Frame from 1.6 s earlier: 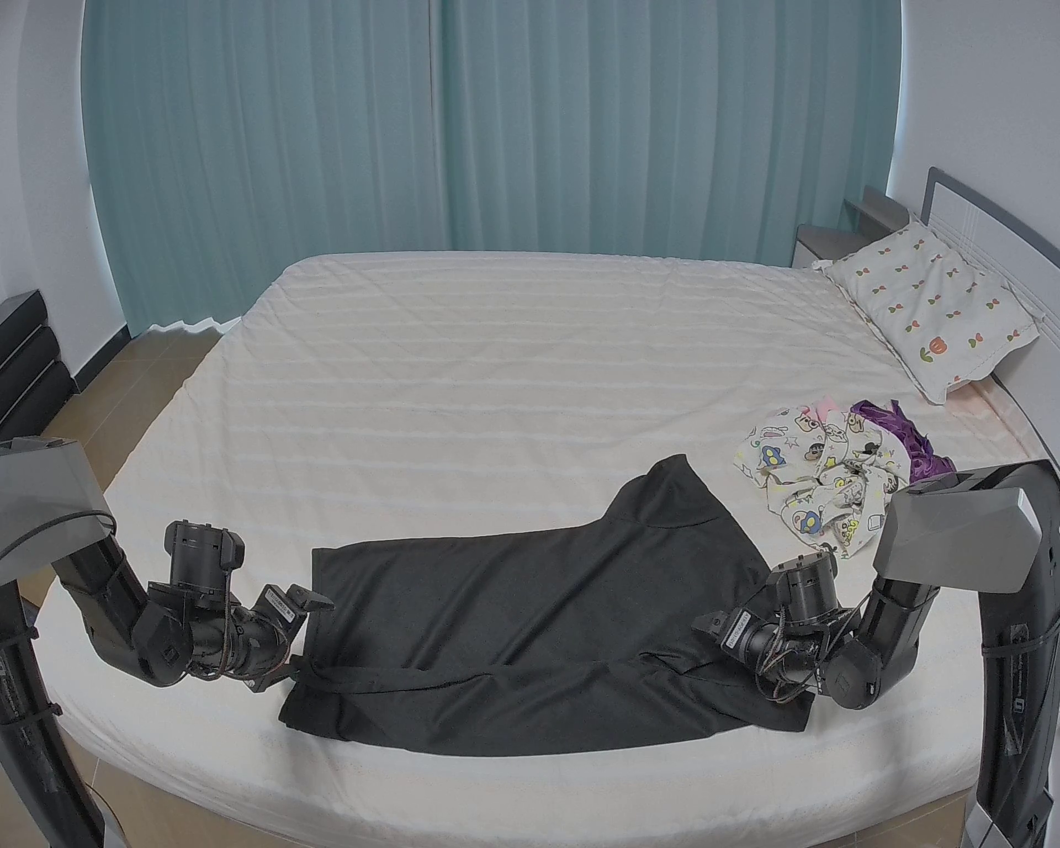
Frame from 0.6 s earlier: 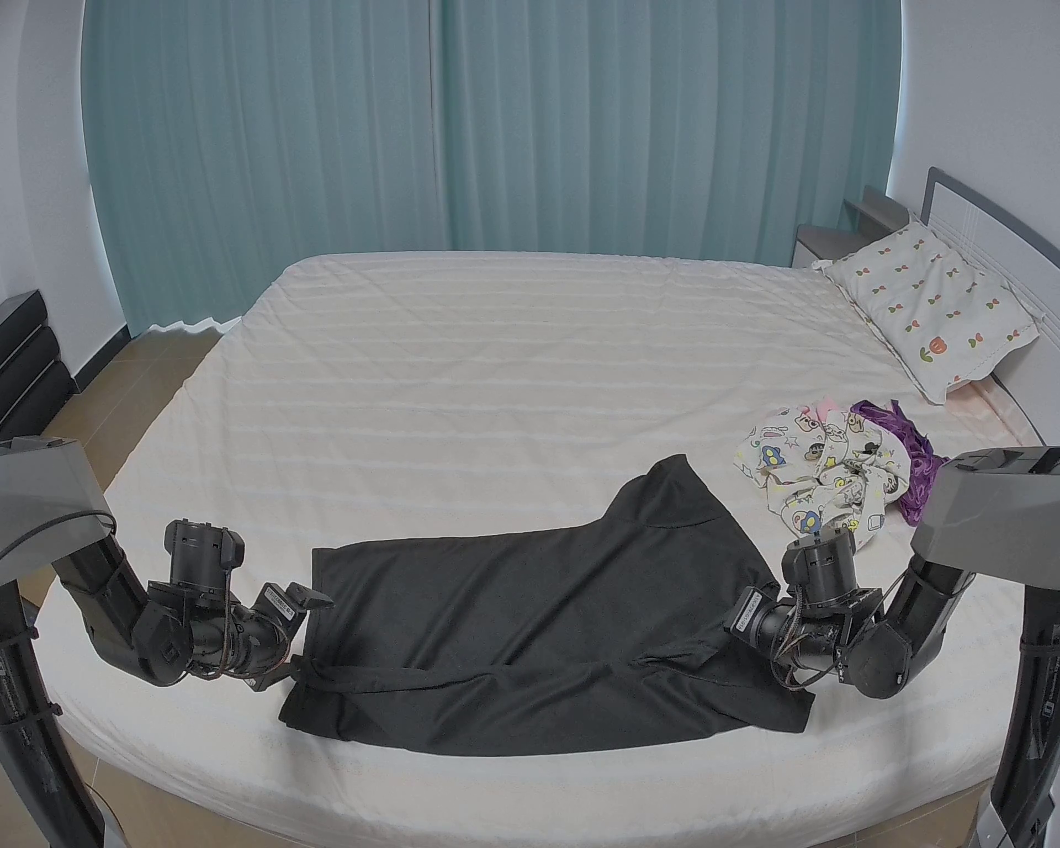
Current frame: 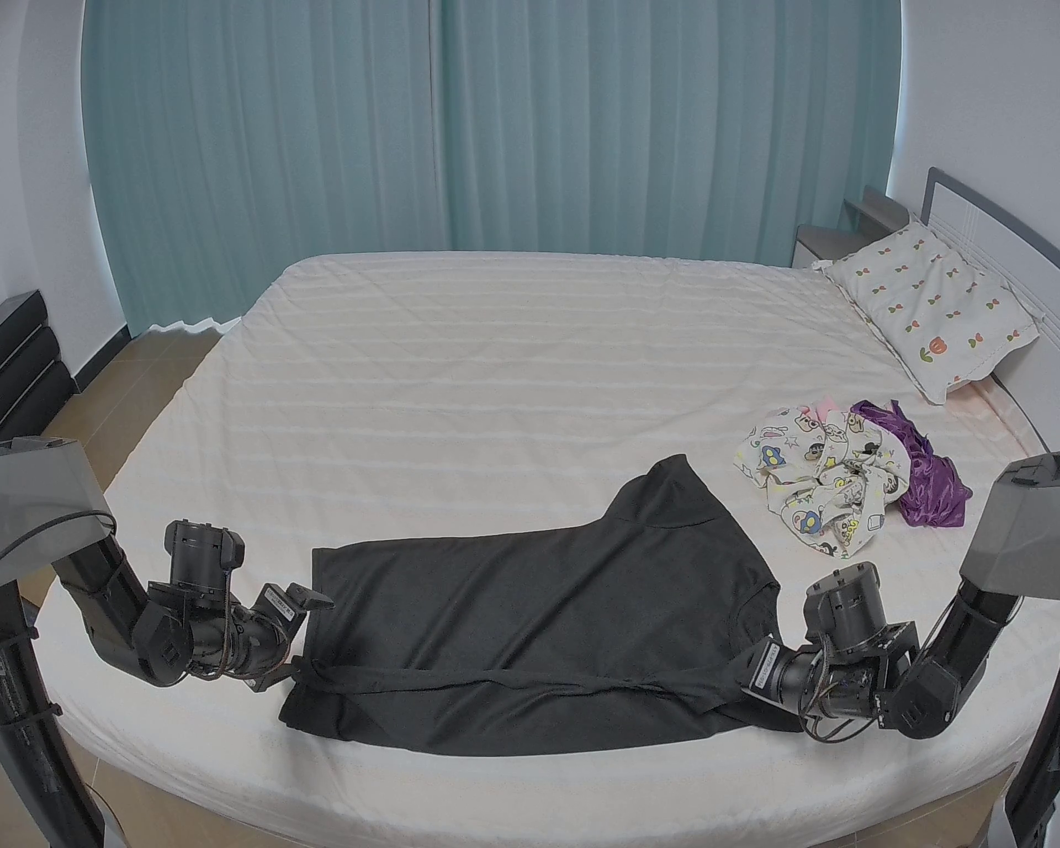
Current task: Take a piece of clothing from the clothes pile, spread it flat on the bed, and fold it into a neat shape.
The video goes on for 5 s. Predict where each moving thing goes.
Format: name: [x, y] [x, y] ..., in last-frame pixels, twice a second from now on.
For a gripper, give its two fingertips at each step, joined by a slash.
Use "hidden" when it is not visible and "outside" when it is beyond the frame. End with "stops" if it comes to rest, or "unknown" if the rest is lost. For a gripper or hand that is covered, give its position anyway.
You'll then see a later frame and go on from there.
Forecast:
robot's left gripper: [295, 666]/[330, 605] [295, 667]/[330, 605] [295, 667]/[330, 605] [295, 667]/[330, 605] [295, 667]/[330, 605] [293, 658]/[328, 596] [290, 672]/[335, 620] [289, 681]/[342, 638] [310, 660]/[313, 658] [294, 651]/[297, 649] [299, 642]/[302, 639]
robot's right gripper: [743, 673]/[746, 674] [715, 722]/[779, 740] [730, 653]/[788, 678] [720, 644]/[773, 669] [770, 632]/[772, 634] [769, 624]/[771, 626] [769, 623]/[771, 625] [767, 621]/[770, 622] [767, 611]/[769, 613] [765, 584]/[767, 585] [765, 584]/[767, 585]

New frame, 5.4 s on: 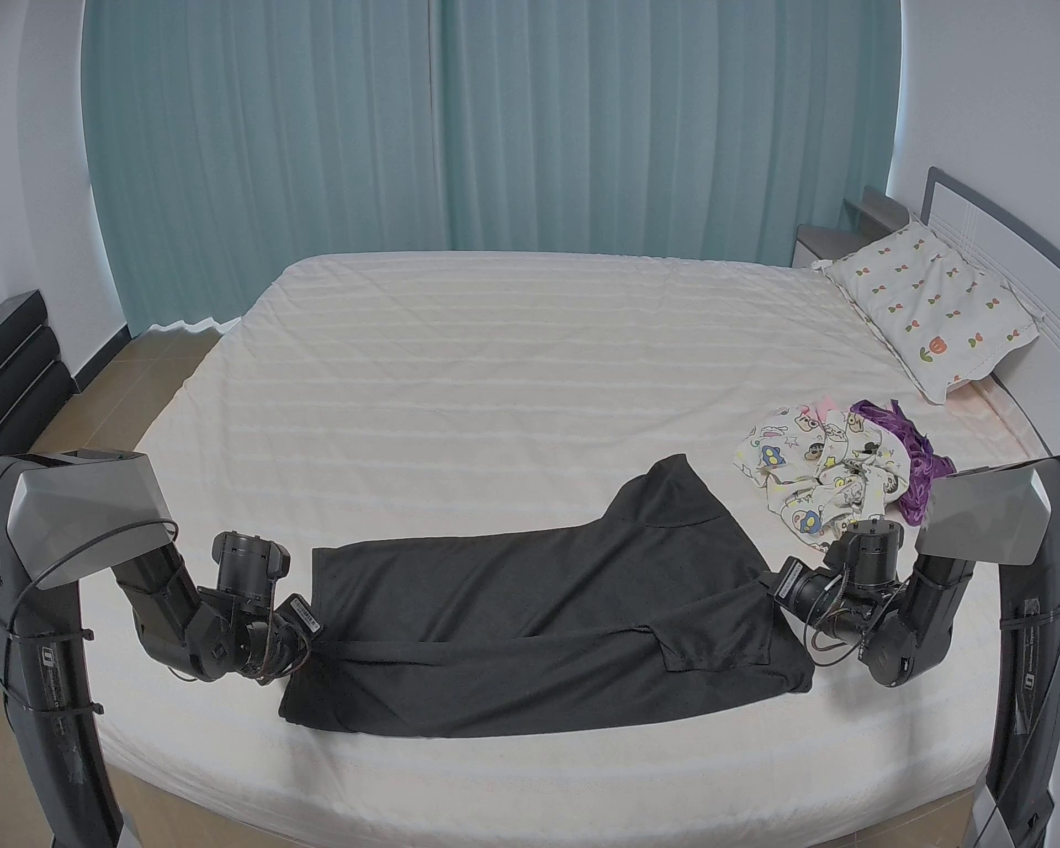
black T-shirt: [560, 616] [560, 614] [560, 613] [560, 611] [560, 610] [561, 583] stops
robot's left gripper: [303, 639]/[306, 636] [306, 640]/[308, 637] [285, 651]/[329, 604] [279, 673]/[320, 619] [274, 685]/[315, 631] [281, 674]/[327, 630] [287, 678]/[337, 642] [311, 672]/[314, 670] [309, 672]/[312, 670] [307, 672]/[310, 670] [294, 681]/[296, 678]
robot's right gripper: [766, 575]/[768, 577] [767, 578]/[769, 580] [758, 578]/[772, 588] [757, 565]/[797, 598] [771, 569]/[811, 602] [769, 571]/[808, 604] [771, 576]/[811, 609] [767, 598]/[810, 631] [755, 626]/[801, 655] [776, 636]/[780, 638] [791, 646]/[794, 647]

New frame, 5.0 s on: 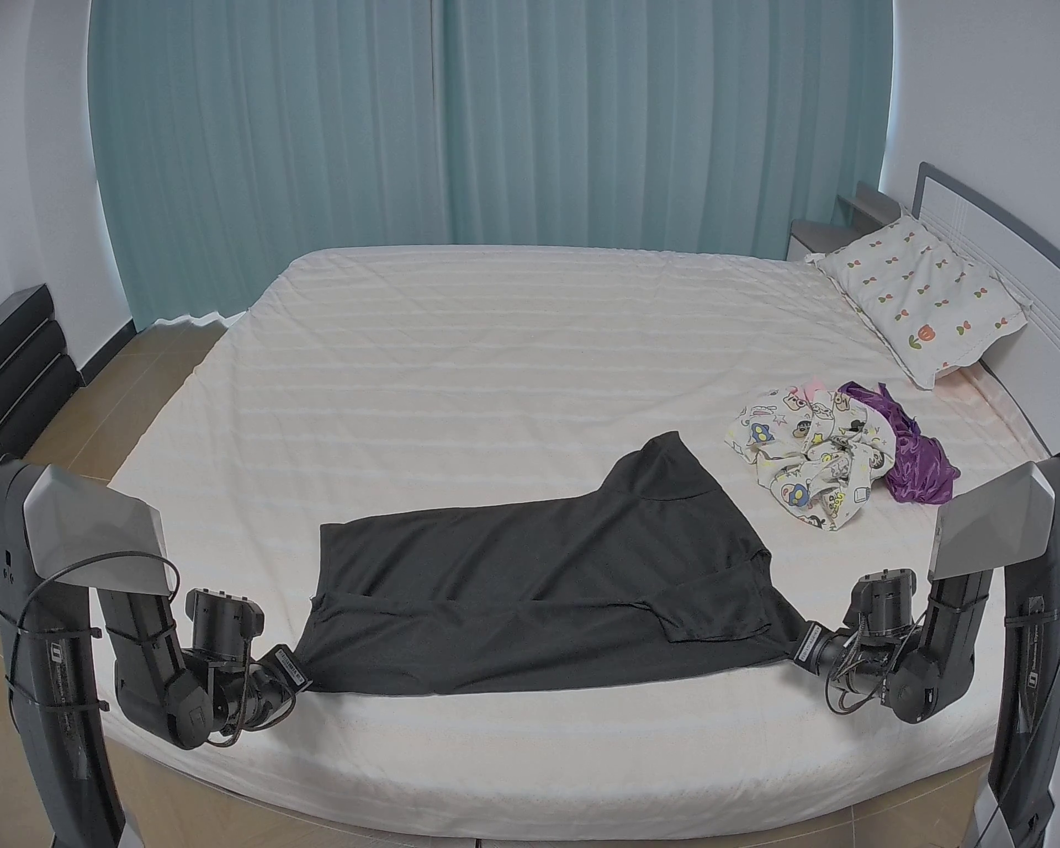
robot's left gripper: [294, 681]/[296, 678] [285, 692]/[288, 689] [269, 712]/[309, 686] [251, 657]/[301, 613] [290, 622]/[339, 582] [305, 630]/[354, 597] [315, 621]/[318, 620] [311, 625]/[314, 623] [310, 626]/[313, 624] [304, 629]/[307, 627] [298, 632]/[301, 630]
robot's right gripper: [791, 646]/[794, 647] [797, 654]/[800, 655] [776, 647]/[812, 664] [790, 586]/[835, 615] [742, 573]/[789, 593] [735, 575]/[781, 594] [732, 577]/[776, 596] [723, 576]/[768, 588] [717, 581]/[762, 590] [742, 584]/[745, 585] [750, 557]/[752, 558]

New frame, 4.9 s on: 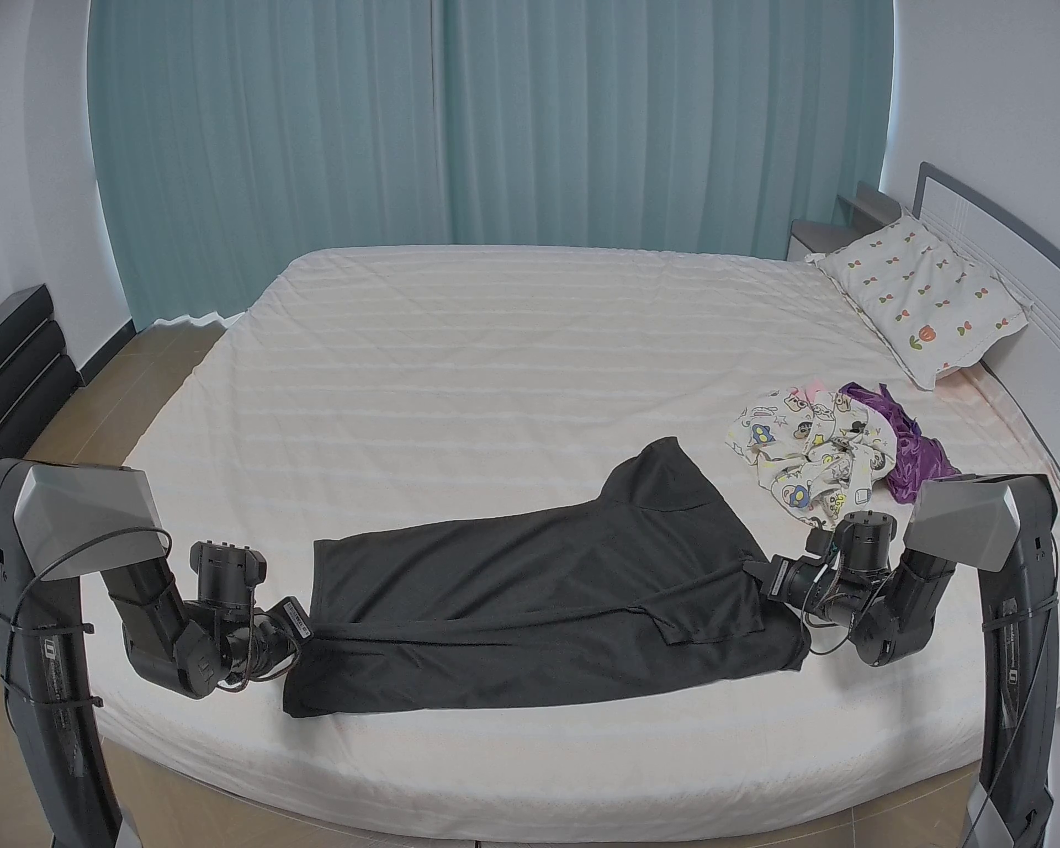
robot's left gripper: [299, 632]/[302, 630] [298, 638]/[301, 636] [292, 641]/[308, 629] [276, 637]/[322, 594] [274, 660]/[321, 617] [272, 683]/[322, 643] [273, 639]/[321, 596] [303, 621]/[307, 617] [291, 606]/[294, 603] [272, 629]/[311, 582] [274, 635]/[299, 569]
robot's right gripper: [748, 564]/[751, 564] [745, 553]/[747, 554] [736, 553]/[750, 558] [734, 546]/[774, 565] [747, 553]/[787, 574] [747, 562]/[786, 583] [740, 559]/[780, 580] [739, 560]/[779, 580] [739, 559]/[779, 579] [742, 544]/[780, 569] [700, 561]/[745, 593]

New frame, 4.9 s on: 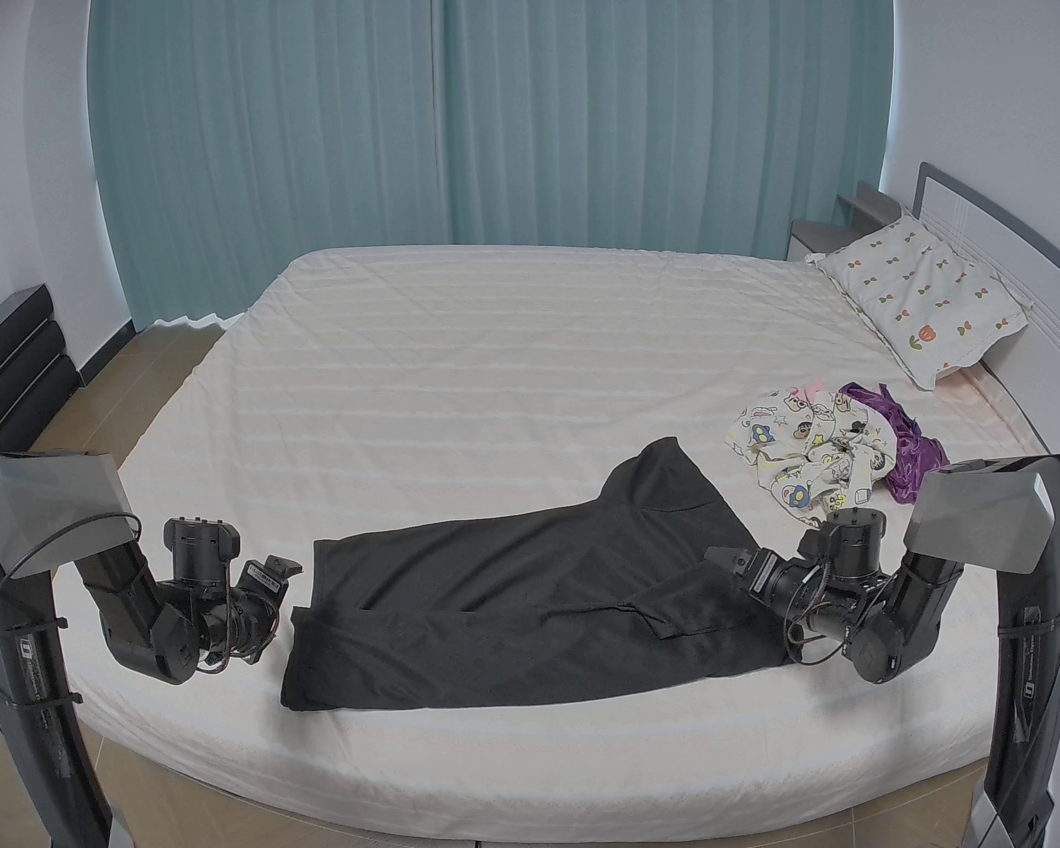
robot's right gripper: [710, 551]/[753, 581] [692, 581]/[737, 619] [691, 592]/[737, 630] [684, 594]/[729, 629] [713, 609]/[715, 612] [719, 615]/[722, 618] [729, 639]/[732, 640] [712, 633]/[766, 655] [719, 579]/[766, 608] [739, 576]/[742, 579] [752, 566]/[756, 569]

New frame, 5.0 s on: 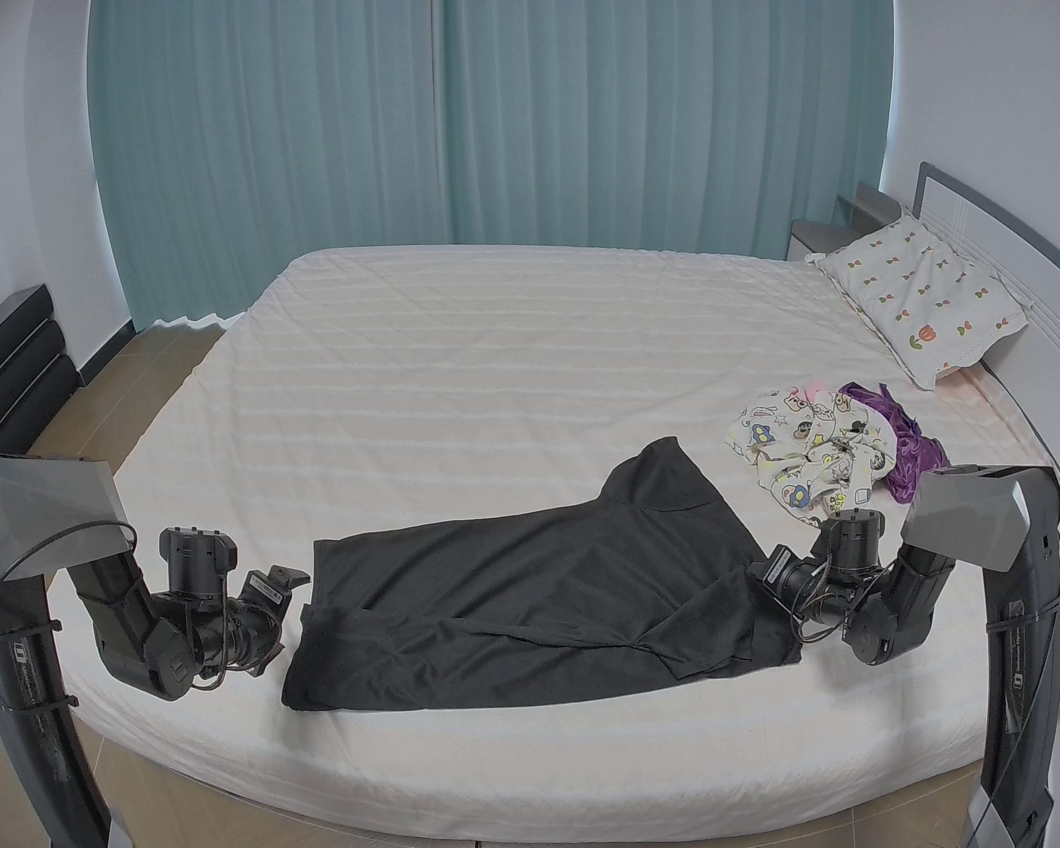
robot's left gripper: [281, 644]/[307, 579] [281, 644]/[307, 579] [281, 644]/[307, 579] [281, 644]/[307, 579] [281, 644]/[307, 579] [275, 666]/[321, 622] [278, 679]/[332, 655] [297, 689]/[314, 681] [294, 714]/[297, 713] [288, 715]/[291, 714] [257, 712]/[312, 690]
robot's right gripper: [752, 566]/[756, 569] [721, 553]/[760, 588] [739, 568]/[742, 570] [753, 563]/[755, 565] [743, 538]/[778, 575] [743, 554]/[778, 590] stops

